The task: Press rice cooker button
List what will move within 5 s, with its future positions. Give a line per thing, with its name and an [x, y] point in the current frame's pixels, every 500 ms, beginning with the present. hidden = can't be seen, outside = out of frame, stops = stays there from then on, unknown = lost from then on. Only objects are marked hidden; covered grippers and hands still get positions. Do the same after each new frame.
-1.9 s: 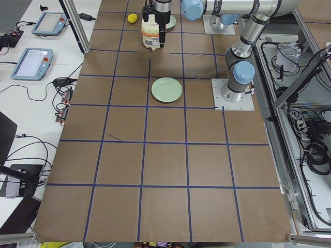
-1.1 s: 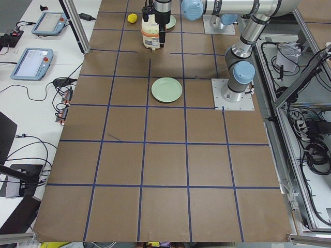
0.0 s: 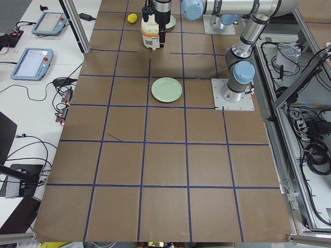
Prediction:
white rice cooker lid: [151, 24] [151, 24] [150, 23] [150, 21] [149, 19] [149, 17] [148, 16] stops

